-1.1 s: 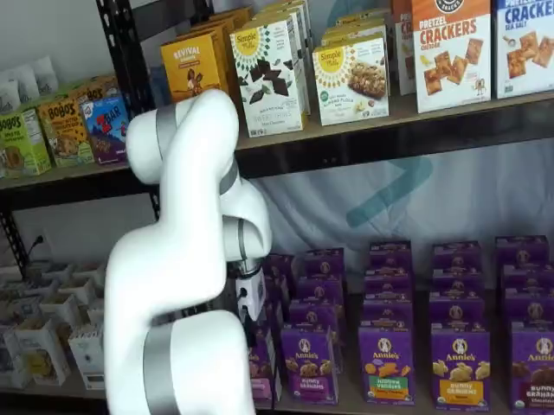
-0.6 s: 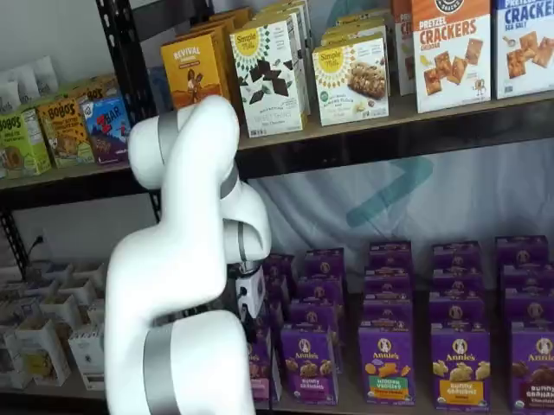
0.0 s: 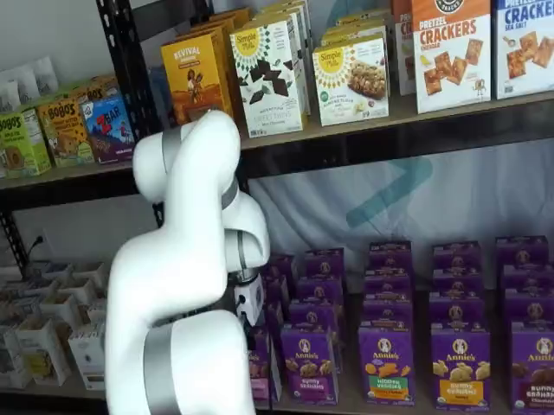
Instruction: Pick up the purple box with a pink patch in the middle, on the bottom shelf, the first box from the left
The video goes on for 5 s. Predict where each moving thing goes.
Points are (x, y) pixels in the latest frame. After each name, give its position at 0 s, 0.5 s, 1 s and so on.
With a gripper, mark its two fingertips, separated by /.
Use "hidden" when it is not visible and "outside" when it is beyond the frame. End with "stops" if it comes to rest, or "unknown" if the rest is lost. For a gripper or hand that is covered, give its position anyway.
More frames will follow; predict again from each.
gripper: (252, 346)/(260, 320) (251, 354)/(260, 328) (251, 361)/(260, 335) (251, 362)/(259, 338) (252, 360)/(258, 343) (252, 360)/(258, 343) (253, 358)/(257, 346) (254, 358)/(258, 347) (254, 357)/(257, 348) (252, 359)/(255, 349) (250, 359)/(253, 349)

